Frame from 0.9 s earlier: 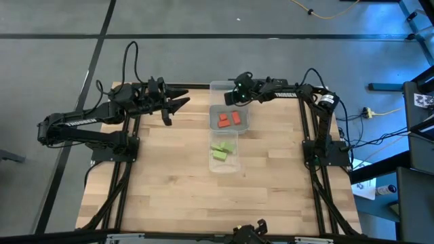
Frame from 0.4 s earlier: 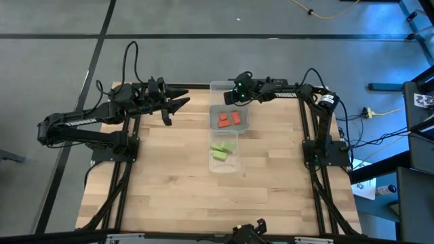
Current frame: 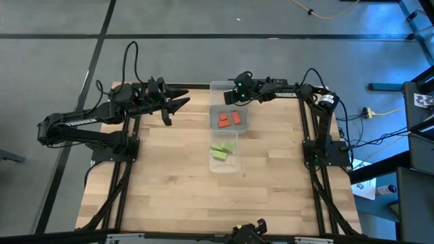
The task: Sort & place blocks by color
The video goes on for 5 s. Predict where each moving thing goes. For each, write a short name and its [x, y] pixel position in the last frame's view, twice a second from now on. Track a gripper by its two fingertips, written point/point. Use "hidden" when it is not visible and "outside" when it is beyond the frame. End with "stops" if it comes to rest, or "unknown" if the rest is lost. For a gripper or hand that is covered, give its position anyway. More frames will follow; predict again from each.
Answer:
robot's left gripper: [188, 92]/[190, 98] [188, 92]/[190, 98] [188, 94]/[189, 100] [189, 98]/[189, 105] [189, 98]/[189, 105] [189, 100]/[189, 107] [177, 122]/[177, 122] [168, 129]/[168, 129] [169, 131]/[169, 131] [173, 142]/[173, 142] [173, 141]/[173, 142]
robot's right gripper: [231, 96]/[234, 96] [228, 94]/[236, 92] [234, 96]/[236, 89] [249, 112]/[247, 101] [249, 111]/[247, 101] [249, 109]/[249, 108] [249, 110]/[249, 110] [249, 111]/[249, 111] [249, 111]/[249, 110] [250, 114]/[250, 114] [276, 122]/[276, 122]

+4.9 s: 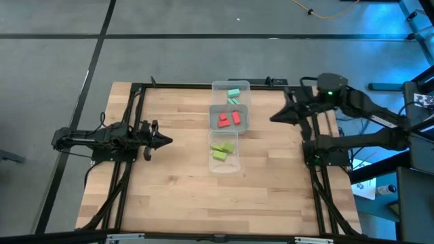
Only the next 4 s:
robot's right gripper: [269, 120]/[269, 120] [289, 131]/[289, 131] [272, 139]/[272, 139] [277, 141]/[277, 141] [273, 145]/[273, 144] stops

